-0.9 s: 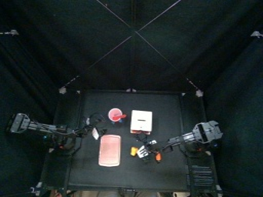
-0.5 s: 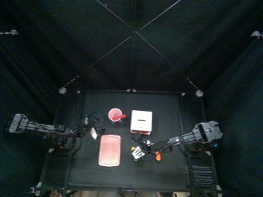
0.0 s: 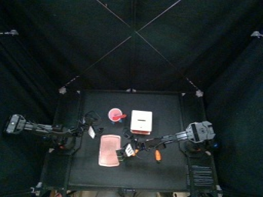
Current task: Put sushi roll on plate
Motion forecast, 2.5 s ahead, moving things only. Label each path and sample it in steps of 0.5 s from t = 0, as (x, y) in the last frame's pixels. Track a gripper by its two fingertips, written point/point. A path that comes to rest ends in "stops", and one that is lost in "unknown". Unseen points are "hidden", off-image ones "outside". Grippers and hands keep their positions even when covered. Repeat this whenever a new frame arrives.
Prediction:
dark green sushi roll: (120, 155) (111, 156) (110, 154) (111, 152) stops
robot's right gripper: (117, 152)/(121, 148) (107, 153)/(110, 149) (107, 150)/(112, 148) (108, 147)/(113, 146) (110, 147)/(116, 145) (109, 148)/(116, 145)

